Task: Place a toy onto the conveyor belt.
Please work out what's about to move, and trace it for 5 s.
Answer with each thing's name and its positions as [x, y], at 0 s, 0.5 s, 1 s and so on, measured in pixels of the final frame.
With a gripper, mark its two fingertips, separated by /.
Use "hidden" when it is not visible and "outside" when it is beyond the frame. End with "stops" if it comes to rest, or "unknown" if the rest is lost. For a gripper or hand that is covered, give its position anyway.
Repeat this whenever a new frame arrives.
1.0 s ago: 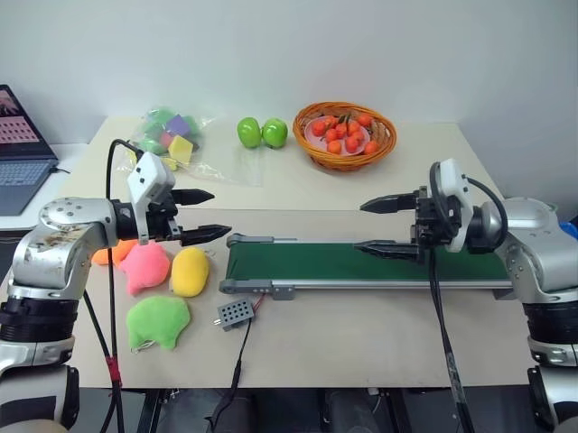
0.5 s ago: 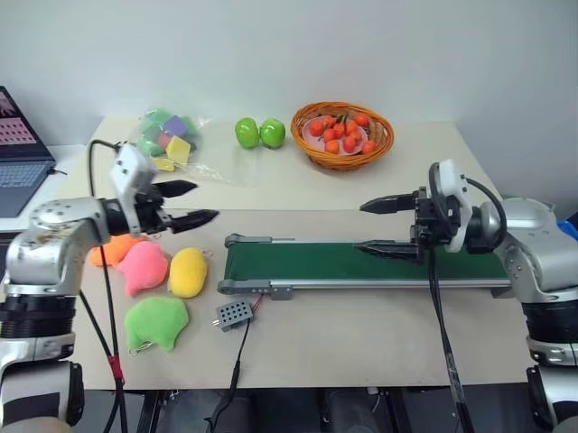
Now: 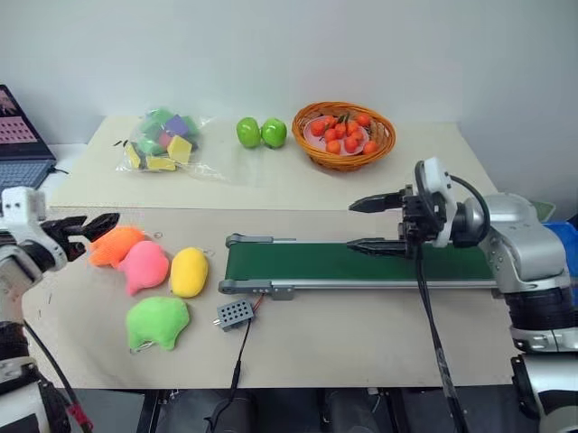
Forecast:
orange plush toy: [119, 244] [119, 244] [119, 244] [119, 244] [115, 241] [116, 219] [196, 148] [255, 162] [274, 224] [288, 252] [319, 252]
left gripper: [88, 217]/[119, 216] [87, 244]/[102, 261] [91, 252]/[99, 281] [100, 238]/[109, 268] [101, 232]/[108, 257] [91, 224]/[104, 224] [182, 158]/[188, 160] [240, 168]/[241, 175] [262, 229]/[259, 234] [260, 251]/[259, 260] [244, 240]/[251, 264]
right gripper: [349, 208]/[346, 244] [348, 211]/[345, 247] [352, 211]/[348, 248] [360, 214]/[355, 250] [364, 216]/[359, 254] [365, 216]/[360, 254] [363, 219]/[357, 256] [361, 219]/[355, 255] [360, 218]/[353, 254] [360, 215]/[351, 253] [364, 211]/[354, 248]

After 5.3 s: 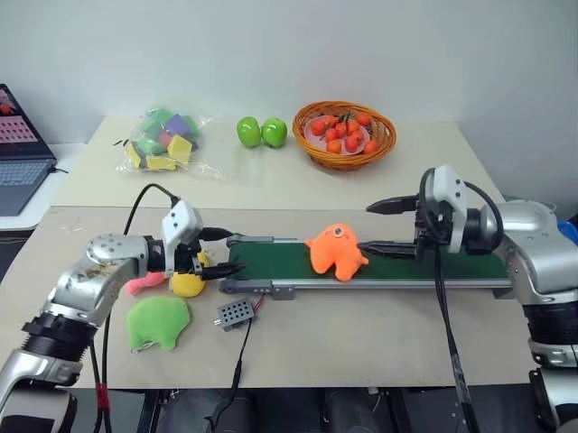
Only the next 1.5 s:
orange plush toy: [337, 252] [391, 252] [443, 253] [490, 253]
left gripper: [234, 234]/[246, 266] [240, 207]/[254, 238] [250, 182]/[267, 213] [256, 174]/[274, 206]
right gripper: [366, 209]/[356, 245] [365, 203]/[356, 241] [369, 199]/[359, 237] [370, 198]/[360, 236]

